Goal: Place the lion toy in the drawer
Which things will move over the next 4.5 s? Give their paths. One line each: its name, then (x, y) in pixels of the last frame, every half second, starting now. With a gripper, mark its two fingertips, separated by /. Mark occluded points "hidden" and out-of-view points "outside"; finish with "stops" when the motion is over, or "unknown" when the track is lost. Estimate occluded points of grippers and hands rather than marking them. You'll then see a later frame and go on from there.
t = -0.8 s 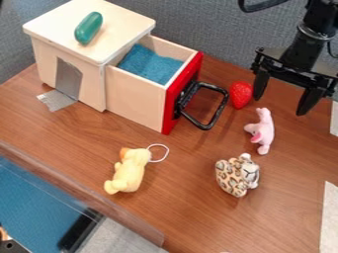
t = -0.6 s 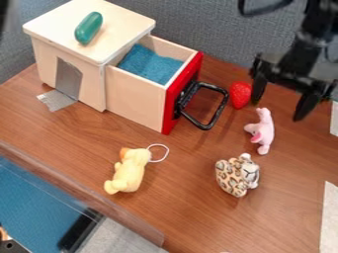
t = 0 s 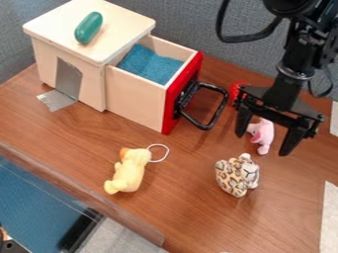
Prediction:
leopard-spotted plush toy: (237, 175) (237, 176) (236, 177) (238, 175) (232, 119) (206, 66) (180, 41) (160, 57) (164, 76) (165, 76)
black robot gripper: (239, 136)/(282, 155) (233, 161)/(272, 182) (234, 170)/(259, 188) (236, 170)/(259, 186) (230, 114)/(256, 125) (201, 63)/(227, 70) (174, 40)/(199, 43) (154, 55)/(179, 58) (148, 62)/(183, 64) (161, 46)/(201, 49)

